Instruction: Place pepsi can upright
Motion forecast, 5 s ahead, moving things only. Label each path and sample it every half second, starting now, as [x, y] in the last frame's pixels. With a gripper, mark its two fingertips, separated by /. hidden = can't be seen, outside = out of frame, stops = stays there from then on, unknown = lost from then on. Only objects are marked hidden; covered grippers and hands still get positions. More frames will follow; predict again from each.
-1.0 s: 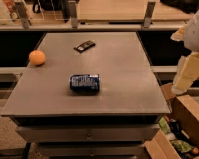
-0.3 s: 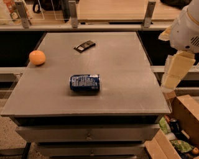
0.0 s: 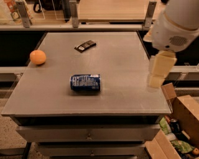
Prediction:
blue Pepsi can: [85, 83] [85, 83] [85, 83] [85, 83] [85, 83] [85, 83] [87, 80] [90, 75] [92, 70] [98, 64] [104, 57]
robot gripper with yellow fingers: [152, 90]/[144, 39] [124, 91]/[120, 45] [100, 95]/[99, 51] [91, 98]/[92, 58] [85, 102]/[86, 64] [83, 100]/[85, 72] [83, 94]/[84, 71] [85, 88]/[85, 66] [86, 81]/[86, 60] [91, 73]/[93, 53] [97, 65]/[99, 45]

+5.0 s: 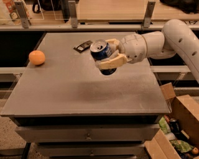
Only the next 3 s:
blue Pepsi can: [104, 57] [107, 59] [110, 62] [113, 65] [117, 71] [120, 75] [123, 75]
robot gripper with yellow fingers: [97, 65]/[99, 45] [100, 67]/[103, 47] [103, 69]/[106, 50] [107, 72]/[109, 53] [111, 78]/[113, 59] [117, 89]/[115, 61] [128, 101]/[118, 57]

